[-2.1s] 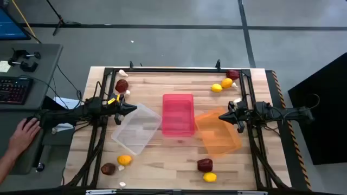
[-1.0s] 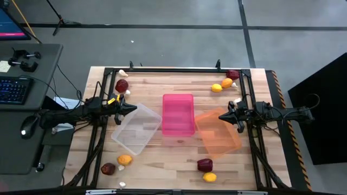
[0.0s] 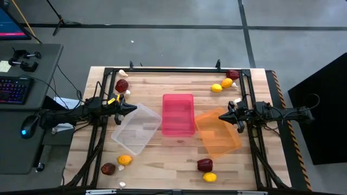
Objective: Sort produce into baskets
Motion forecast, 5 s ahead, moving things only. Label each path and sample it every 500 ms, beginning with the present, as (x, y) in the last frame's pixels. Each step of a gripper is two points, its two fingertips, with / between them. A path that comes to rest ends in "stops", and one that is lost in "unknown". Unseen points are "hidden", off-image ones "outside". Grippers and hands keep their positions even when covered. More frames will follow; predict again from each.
yellow lemon: (119, 98) (119, 98) (119, 98) (119, 98) (119, 98) (119, 98) (119, 98) (118, 100) hidden (155, 91) (184, 118)
robot's left gripper: (137, 108)/(137, 108) (137, 108)/(137, 108) (129, 86)/(129, 86) (122, 82)/(127, 84) (118, 92)/(125, 99) (113, 95)/(117, 103) (118, 93)/(121, 101) (114, 98)/(117, 106) (115, 92)/(117, 96) (159, 96)/(162, 100) (174, 97)/(176, 106)

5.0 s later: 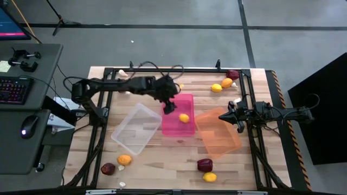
yellow lemon: (184, 118) (186, 124) (184, 127) stops
yellow lemon: (216, 88) (216, 88) (216, 88) (216, 88) (216, 88) (217, 88) (214, 86) (197, 89) (182, 102) (181, 107) (168, 120)
robot's left gripper: (174, 97)/(176, 106) (160, 76)/(165, 83) (148, 71)/(153, 76) (144, 64)/(149, 69) (131, 61)/(135, 67) (131, 61)/(135, 67) (131, 60)/(134, 66) (128, 54)/(132, 61) stops
robot's right gripper: (219, 118)/(219, 118) (218, 111)/(218, 111) (238, 78)/(238, 78) (219, 81)/(220, 81) (210, 86)/(216, 83) (214, 91)/(218, 85) (216, 94)/(219, 90) (189, 86)/(192, 83) (178, 111)/(180, 107) (178, 111)/(180, 107) (178, 96)/(186, 90)

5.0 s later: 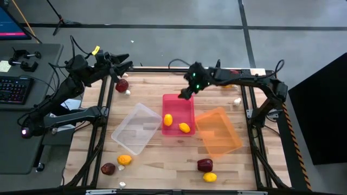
orange-yellow oval fruit: (227, 82) (227, 82) (227, 82) (227, 83) (226, 83) hidden hidden hidden (179, 110) (176, 118) (176, 119)
robot's left gripper: (129, 55)/(132, 61) (129, 55)/(132, 61) (127, 51)/(130, 58) (127, 51)/(130, 58) (127, 52)/(130, 58) (128, 52)/(130, 58) (128, 52)/(130, 58) (139, 67)/(138, 72) (145, 99)/(144, 104) (123, 136)/(122, 146) (120, 153)/(116, 165)
robot's right gripper: (178, 96)/(186, 90) (199, 88)/(209, 82) (218, 78)/(230, 81) (221, 79)/(233, 83) (220, 84)/(231, 85) (214, 87)/(220, 87) (205, 90)/(211, 89) (186, 107)/(190, 103) (181, 111)/(185, 105) (173, 109)/(177, 104) (171, 116)/(175, 110)

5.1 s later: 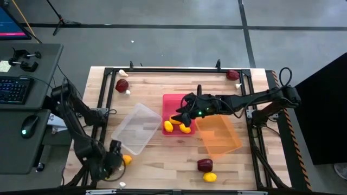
orange-yellow oval fruit: (124, 160) (129, 161) (132, 161) (133, 161) (132, 159) (130, 159) (136, 151) (155, 128) (173, 105) (179, 104) (185, 105)
white garlic piece: (121, 168) hidden hidden hidden hidden hidden hidden hidden (118, 178) stops
robot's left gripper: (122, 157)/(117, 168) (126, 154)/(123, 165) (130, 158)/(126, 169) (127, 163)/(131, 173) (126, 162)/(135, 167) (128, 160)/(138, 163) (126, 170)/(129, 176) (162, 121)/(164, 129) (172, 102)/(177, 109) (174, 102)/(179, 113) (158, 114)/(160, 128)
robot's right gripper: (172, 117)/(176, 111) (174, 121)/(178, 115) (175, 123)/(179, 116) (175, 123)/(179, 116) (176, 124)/(180, 116) (177, 125)/(180, 117) (177, 125)/(180, 117) (184, 111)/(186, 103) (188, 106)/(193, 99) (193, 116)/(198, 108) (204, 175)/(207, 166)

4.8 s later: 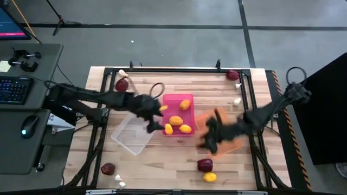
yellow lemon: (210, 177) (210, 177) hidden hidden (209, 178) hidden (200, 142) (180, 111) (182, 111) stops
robot's left gripper: (163, 116)/(165, 128) (155, 109)/(159, 123) (155, 109)/(159, 123) (155, 109)/(159, 124) (155, 109)/(159, 124) (150, 100)/(151, 114) (146, 102)/(139, 118) (146, 118)/(140, 132) (145, 116)/(140, 130) (145, 106)/(143, 120) (146, 101)/(146, 114)
robot's right gripper: (196, 147)/(200, 140) (212, 189)/(216, 177) (210, 185)/(215, 173) (208, 185)/(213, 173) (208, 183)/(213, 174) (220, 186)/(222, 181) (195, 143)/(199, 138) (179, 115)/(183, 110) (177, 114)/(184, 110) (184, 146)/(188, 139) (192, 160)/(195, 152)

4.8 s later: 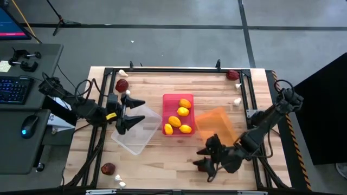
dark red apple: (205, 165) (205, 165) (205, 165) hidden hidden hidden hidden hidden (215, 141) hidden (211, 135)
robot's left gripper: (145, 102)/(145, 116) (146, 101)/(146, 115) (146, 101)/(146, 115) (146, 101)/(146, 115) (146, 102)/(146, 115) (146, 102)/(146, 115) (146, 102)/(146, 115) (146, 103)/(146, 116) (146, 103)/(146, 116) (146, 110)/(142, 125) (135, 88)/(135, 100)
robot's right gripper: (193, 161)/(196, 153) (195, 161)/(198, 149) (196, 162)/(199, 150) (204, 174)/(202, 161) (204, 172)/(202, 158) (202, 171)/(201, 161) (206, 157)/(207, 147) (211, 144)/(215, 136) (214, 144)/(218, 136) (210, 141)/(220, 132) (202, 126)/(214, 122)

